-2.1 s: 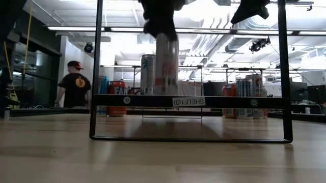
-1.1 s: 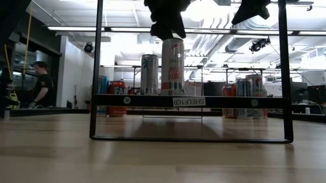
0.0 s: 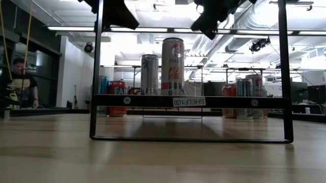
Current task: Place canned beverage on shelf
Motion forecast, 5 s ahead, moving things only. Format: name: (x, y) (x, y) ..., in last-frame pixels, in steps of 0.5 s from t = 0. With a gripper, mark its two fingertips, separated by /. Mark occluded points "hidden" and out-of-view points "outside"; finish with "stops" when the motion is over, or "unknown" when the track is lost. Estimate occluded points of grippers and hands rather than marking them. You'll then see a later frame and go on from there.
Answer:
white Celsius Peach Vibe can: (173, 70) (173, 70) (173, 70) (173, 70) (176, 71) (184, 73) (190, 74) stops
robot's left gripper: (137, 29)/(137, 29) (132, 19)/(132, 19) (129, 16)/(129, 16) (130, 16)/(130, 16) (129, 18)/(129, 18) (127, 22)/(127, 22) stops
robot's right gripper: (190, 28)/(190, 28) (181, 21)/(179, 33) (176, 35)/(172, 44) (170, 49)/(166, 55) (170, 55)/(173, 58) (178, 54)/(189, 58) (182, 59)/(193, 62) (184, 61)/(193, 63) (184, 61)/(194, 63) (181, 59)/(195, 62) (192, 26)/(197, 37)

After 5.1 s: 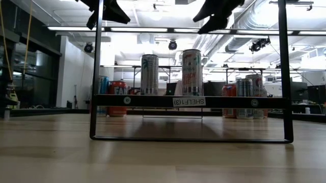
white Celsius Peach Vibe can: (192, 75) (192, 75) (192, 75) (192, 75) (192, 75) (189, 75) (181, 75) (175, 76) (170, 78) stops
robot's left gripper: (128, 23)/(128, 23) (128, 23)/(128, 23) (128, 23)/(128, 23) (128, 23)/(128, 23) (128, 23)/(128, 23) (128, 23)/(128, 23) (122, 15)/(122, 15) (118, 15)/(118, 15) stops
robot's right gripper: (194, 23)/(199, 34) (207, 18)/(207, 36) (201, 29)/(201, 44) (193, 46)/(187, 55) (194, 56)/(186, 64) (192, 58)/(186, 63) (179, 50)/(182, 56) (170, 60)/(178, 64) (163, 65)/(172, 67) stops

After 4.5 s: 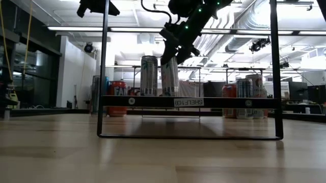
robot's right gripper: (163, 64)/(172, 67) (163, 63)/(172, 67) (164, 64)/(171, 67) (164, 61)/(171, 64) (166, 48)/(172, 51) (192, 50)/(198, 59) (194, 58)/(201, 66) (188, 57)/(188, 58) (185, 69)/(185, 69) (183, 66)/(183, 66) (181, 67)/(181, 67)

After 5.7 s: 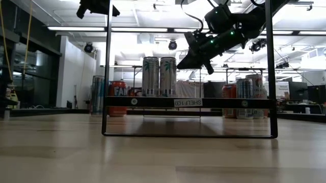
white can with red band: (254, 97) (254, 97) (254, 97) (254, 97) (254, 97) (254, 97) (256, 97) (245, 71) (230, 44) (207, 38) (183, 60)
robot's right gripper: (177, 68)/(177, 68) (177, 67)/(177, 67) (199, 20)/(199, 20) (199, 20)/(200, 21) (224, 55)/(233, 57) (245, 72)/(263, 71) (246, 84)/(264, 85) (248, 80)/(262, 80) (222, 23)/(230, 28) (205, 11)/(202, 21) (181, 52)/(177, 56)

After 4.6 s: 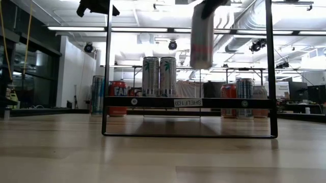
white can with red band: (202, 37) (178, 66) (180, 69) (180, 70) (181, 70) (181, 70) (181, 70) (181, 70) (181, 70) (183, 73) (186, 76)
robot's right gripper: (202, 22)/(197, 30) (177, 50)/(173, 55) (180, 51)/(176, 58) (180, 51)/(175, 57) (186, 38)/(182, 46) (198, 18)/(198, 28) (216, 44)/(216, 45) (186, 42)/(186, 43) (173, 50)/(173, 50) (178, 57)/(178, 57) (182, 64)/(182, 64)

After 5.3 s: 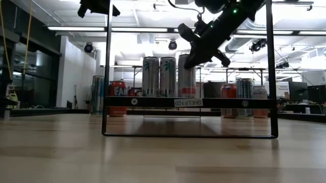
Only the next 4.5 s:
robot's right gripper: (185, 68)/(185, 68) (186, 69)/(186, 69) (191, 53)/(191, 53) (183, 55)/(183, 55) (188, 63)/(188, 63) (203, 56)/(203, 56) (185, 49)/(185, 49) (183, 60)/(183, 60) (193, 65)/(193, 65) (196, 49)/(196, 49)

